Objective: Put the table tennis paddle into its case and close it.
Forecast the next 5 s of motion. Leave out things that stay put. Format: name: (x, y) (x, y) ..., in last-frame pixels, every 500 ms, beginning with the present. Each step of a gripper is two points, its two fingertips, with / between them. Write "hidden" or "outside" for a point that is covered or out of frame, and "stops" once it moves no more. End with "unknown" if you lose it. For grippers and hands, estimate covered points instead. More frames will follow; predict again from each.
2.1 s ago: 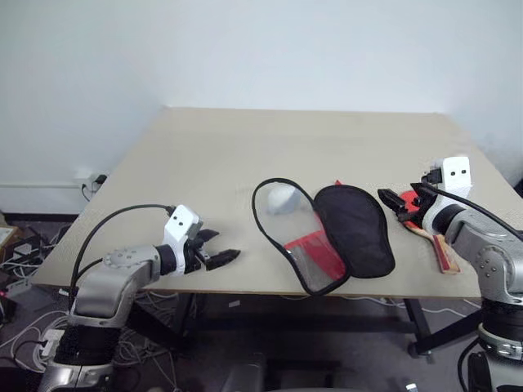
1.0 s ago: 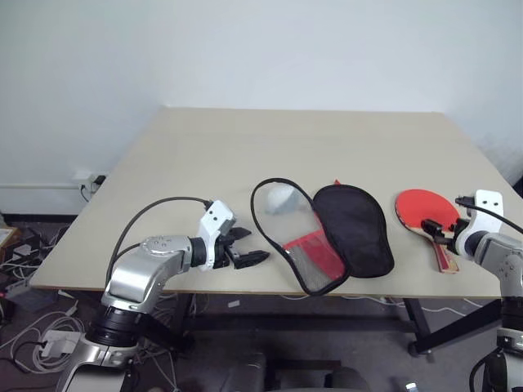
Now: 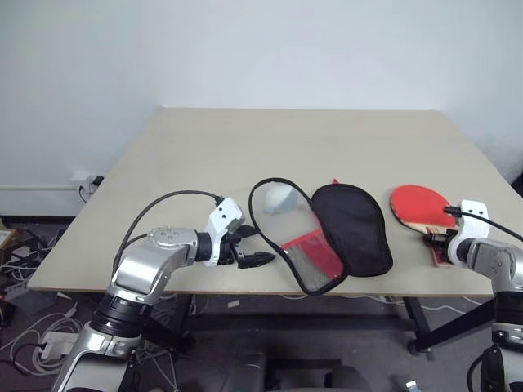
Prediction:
red table tennis paddle: (423, 216) (340, 198) (354, 212) (352, 219) (352, 219) (352, 219) (352, 219) (352, 219) (354, 219) stops
red and black paddle case: (324, 234) (324, 234) (324, 234) (324, 234) (324, 234) (333, 232) (350, 228) (356, 227) (357, 227) stops
left gripper: (276, 256)/(259, 231) (276, 252)/(261, 228) (278, 253)/(261, 227) (275, 249)/(259, 223) (272, 245)/(261, 229) (291, 240)/(279, 229) (323, 232)/(305, 224) (344, 232)/(324, 227) (354, 234)/(332, 235) (356, 237)/(340, 240) (352, 241)/(343, 243)
right gripper: (423, 238)/(440, 234) (346, 221)/(362, 215) (359, 234)/(375, 229) (354, 214)/(379, 212) (358, 178)/(387, 179) (363, 172)/(392, 174) (365, 185)/(394, 187) (369, 190)/(398, 193) (379, 190)/(409, 195) (387, 189)/(417, 196) (390, 189)/(419, 197)

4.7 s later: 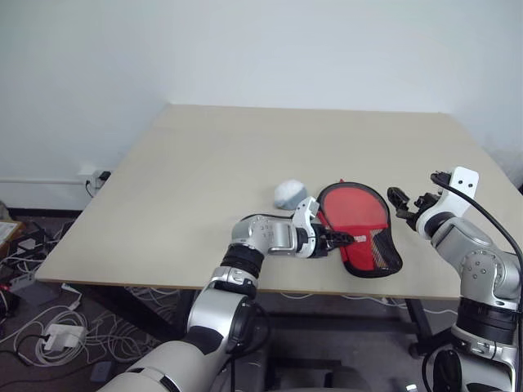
red table tennis paddle: (357, 220) (358, 220) (355, 237) (361, 257) stops
red and black paddle case: (360, 228) (362, 228) (358, 246) (366, 268) (363, 272) stops
white and grey plush zipper pull: (290, 194) (291, 196) (296, 201) (297, 220) (296, 223) (296, 223) (296, 222) (297, 220) (299, 218) (312, 207) (328, 194)
left gripper: (355, 238)/(343, 241) (350, 243)/(343, 245) (339, 265)/(335, 262) (352, 291)/(348, 286) (331, 278)/(324, 264) (318, 247)/(306, 232) (308, 227)/(294, 211) (307, 227)/(298, 219) (305, 221)/(299, 215) (317, 211)/(312, 205) (332, 201)/(327, 195)
right gripper: (389, 189)/(418, 197) (391, 189)/(420, 198) (387, 187)/(415, 197) (380, 186)/(408, 195) (362, 201)/(391, 203) (348, 220)/(371, 218) (333, 234)/(354, 230) (326, 237)/(352, 232) (339, 251)/(346, 237) (341, 258)/(345, 241) (340, 265)/(345, 245)

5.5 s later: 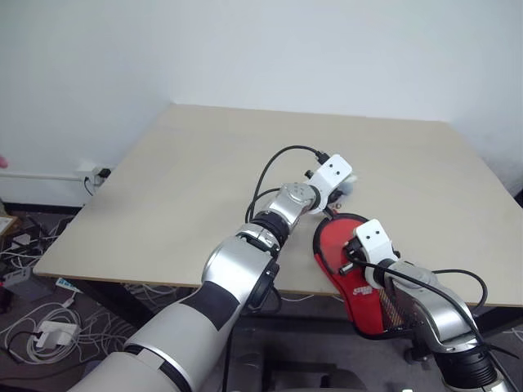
red table tennis paddle: (359, 261) (359, 261) (359, 261) (359, 261) (359, 261) (359, 261) (359, 261) (359, 261) (359, 261) (363, 262) (368, 265)
white and grey plush zipper pull: (342, 183) (349, 203) (346, 218) (342, 223) (342, 223) (341, 221) (344, 213) (358, 203) (387, 202) (428, 239) (439, 276)
left gripper: (345, 191)/(341, 185) (357, 209)/(351, 197) (343, 212)/(338, 196) (342, 241)/(340, 222) (347, 266)/(344, 245) (346, 263)/(341, 244) (348, 256)/(343, 239) (349, 256)/(343, 240) (349, 258)/(343, 242) (351, 259)/(345, 242) (355, 261)/(349, 243)
right gripper: (340, 270)/(345, 249) (345, 266)/(345, 247) (348, 257)/(361, 240) (353, 233)/(379, 222) (344, 220)/(370, 212) (335, 221)/(355, 215) (342, 219)/(353, 213) (358, 208)/(363, 203) (382, 206)/(387, 201) (434, 245)/(434, 237) (447, 281)/(449, 273)

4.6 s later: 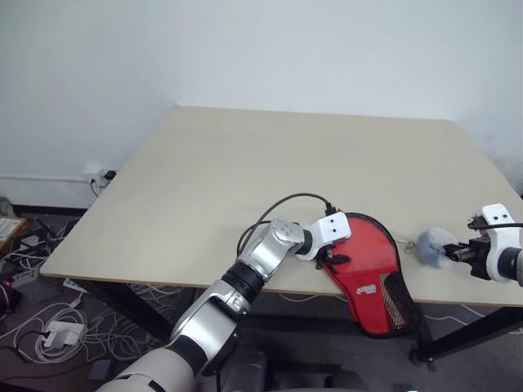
red table tennis paddle: (364, 262) (369, 266) (375, 270) (380, 278) (373, 277) stops
red and black paddle case: (368, 274) (373, 278) (377, 282) (380, 289) (372, 289) stops
white and grey plush zipper pull: (436, 248) (440, 283) (445, 315) (445, 332) (430, 323) (428, 313) (440, 311) (426, 351) (417, 389) (400, 380) (406, 372)
left gripper: (351, 259)/(346, 242) (355, 262)/(350, 244) (359, 264)/(354, 245) (361, 266)/(356, 247) (376, 263)/(371, 244) (371, 269)/(369, 250) (368, 270)/(366, 252) (368, 271)/(365, 252) (367, 272)/(364, 252) (366, 271)/(363, 252) (362, 269)/(358, 250)
right gripper: (445, 254)/(444, 247) (447, 288)/(450, 279) (451, 321)/(456, 311) (454, 340)/(459, 330) (435, 327)/(441, 317) (436, 316)/(442, 307) (449, 315)/(456, 306) (437, 356)/(444, 347) (430, 390)/(436, 390) (416, 388)/(420, 378) (427, 367)/(433, 354)

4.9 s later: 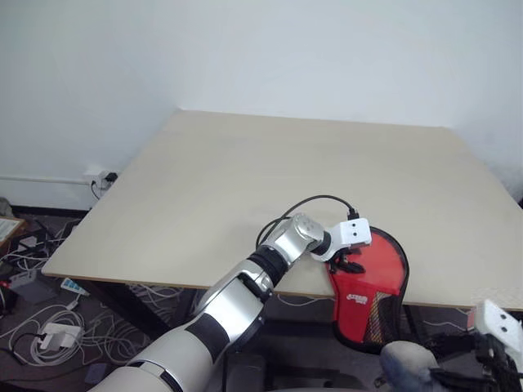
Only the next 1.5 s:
white and grey plush zipper pull: (409, 369) (395, 384) (367, 362) (350, 350)
left gripper: (365, 270)/(361, 252) (351, 263)/(347, 245) (300, 261)/(298, 243) (270, 261)/(268, 243)
right gripper: (428, 378)/(431, 370) (421, 322)/(439, 288) (385, 270)/(408, 240) (363, 238)/(390, 211)

